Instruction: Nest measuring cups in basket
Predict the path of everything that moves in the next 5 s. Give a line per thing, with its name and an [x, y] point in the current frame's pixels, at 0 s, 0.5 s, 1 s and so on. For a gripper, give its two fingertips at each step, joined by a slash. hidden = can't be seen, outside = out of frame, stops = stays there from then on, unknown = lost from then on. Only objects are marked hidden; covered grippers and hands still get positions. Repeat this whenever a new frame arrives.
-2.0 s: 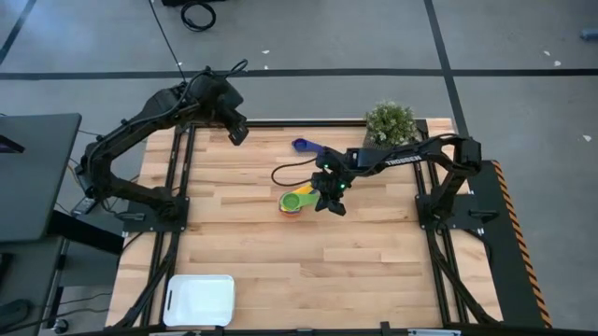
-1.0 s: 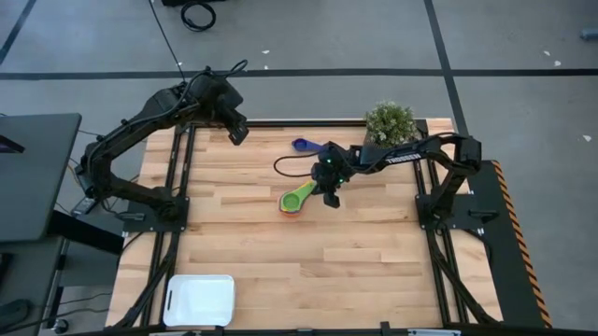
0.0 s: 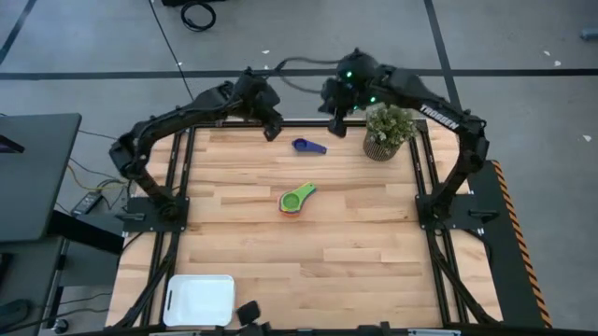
blue measuring cup: [307, 146] [307, 146] [307, 146] [307, 146] [307, 145] [306, 144] [305, 144] [304, 144] [299, 143] stops
robot's left gripper: [281, 117]/[283, 121] [291, 128]/[295, 131] [293, 136]/[297, 139] [293, 132]/[296, 135] [298, 139]/[300, 142] [296, 142]/[298, 145] [296, 142]/[298, 145] [295, 142]/[297, 145] [293, 145]/[294, 147] [291, 146]/[291, 146] [289, 141]/[290, 142]
robot's right gripper: [318, 112]/[318, 112] [338, 73]/[339, 73] [343, 68]/[343, 68] stops

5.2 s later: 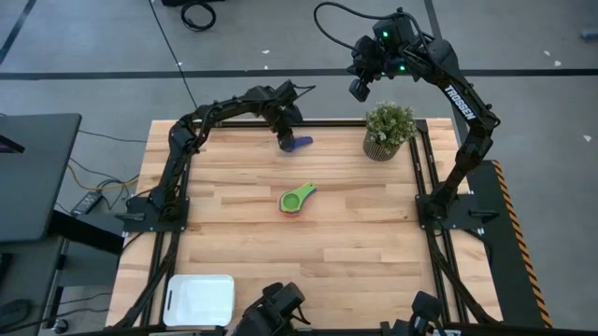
blue measuring cup: [295, 143] [295, 143] [293, 144] [290, 139] [290, 136] [297, 153] [298, 158] [286, 143] [292, 125] [297, 120] [291, 121]
robot's left gripper: [289, 137]/[290, 140] [283, 138]/[285, 142] [284, 142]/[286, 146] [284, 140]/[284, 140] [281, 131]/[282, 131] [289, 155]/[290, 156] [289, 166]/[289, 167] [278, 134]/[279, 134] [280, 126]/[280, 126] [309, 130]/[309, 131] [283, 124]/[283, 125]
robot's right gripper: [347, 71]/[347, 71] [347, 72]/[347, 71] [348, 71]/[348, 71] [349, 71]/[349, 71] [352, 68]/[352, 68] [352, 68]/[352, 68] [357, 69]/[357, 69] [366, 64]/[366, 64] stops

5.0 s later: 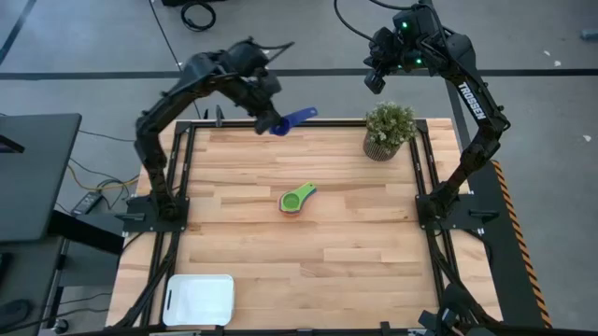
blue measuring cup: [291, 121] [259, 118] [246, 136] [261, 156] [278, 174] [296, 192] [295, 194] [294, 196] [292, 198] [294, 198] [294, 193]
robot's left gripper: [283, 124]/[283, 125] [247, 121]/[247, 122] [240, 138]/[240, 138] [255, 161]/[255, 161] [282, 188]/[282, 188] [290, 195]/[290, 196] [289, 200]/[290, 201] [288, 202]/[291, 204] [286, 202]/[287, 203] [286, 197]/[286, 198] [285, 192]/[285, 193]

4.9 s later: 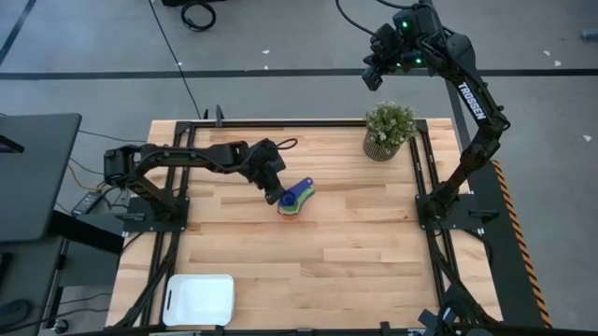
blue measuring cup: [294, 192] [294, 195] [296, 199] [298, 203] stops
robot's left gripper: [285, 192]/[285, 193] [284, 195]/[285, 196] [286, 196]/[287, 198] [284, 183]/[284, 184] [274, 181]/[274, 181] [274, 190]/[274, 190] [276, 191]/[276, 191] [281, 197]/[281, 197] [284, 205]/[284, 205] [286, 211]/[286, 211] [292, 209]/[292, 209]
robot's right gripper: [363, 62]/[363, 61] [363, 62]/[363, 61] [363, 62]/[363, 61] [363, 101]/[363, 101] [331, 158]/[331, 158] [319, 199]/[319, 199] [321, 220]/[321, 220] [318, 216]/[318, 216] [318, 205]/[318, 205] [316, 195]/[316, 195] [313, 192]/[313, 192]

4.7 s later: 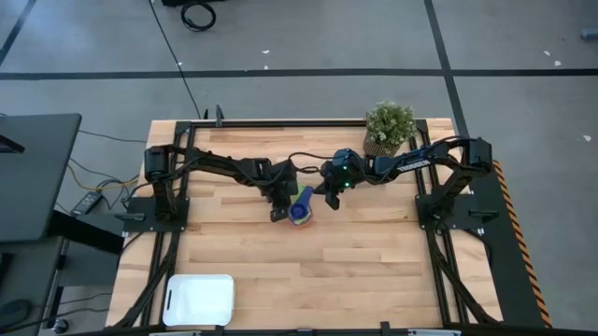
robot's left gripper: [289, 210]/[289, 210] [292, 209]/[292, 209] [294, 208]/[294, 208] [294, 208]/[294, 208] [295, 208]/[295, 208] [298, 210]/[298, 210] [288, 205]/[288, 205] [281, 193]/[281, 193] [267, 189]/[267, 189] [265, 191]/[265, 192] [273, 194]/[273, 194]
robot's right gripper: [313, 192]/[313, 192] [312, 191]/[312, 191] [310, 187]/[310, 187] [321, 193]/[321, 193] [314, 198]/[314, 198] [308, 196]/[308, 196] [318, 187]/[318, 187] [332, 180]/[332, 180] [327, 189]/[327, 188] [319, 187]/[319, 185] [320, 189]/[320, 186]

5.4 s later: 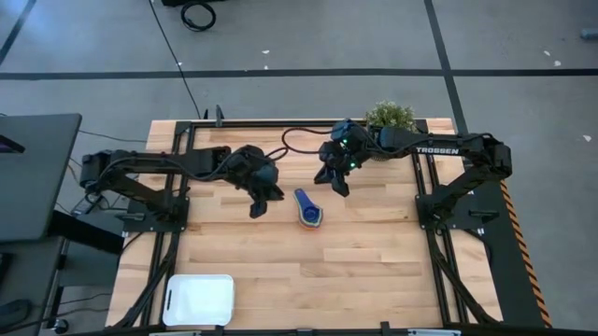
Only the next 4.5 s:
robot's left gripper: [283, 196]/[283, 200] [276, 201]/[276, 205] [275, 204]/[273, 208] [274, 214]/[272, 218] [275, 216]/[273, 218] [276, 215]/[275, 219] [280, 219]/[278, 222] [286, 218]/[283, 221] [300, 214]/[297, 216] [304, 214]/[301, 216]
robot's right gripper: [314, 184]/[314, 181] [310, 182]/[310, 179] [317, 193]/[316, 190] [310, 188]/[308, 185] [298, 179]/[297, 176] stops

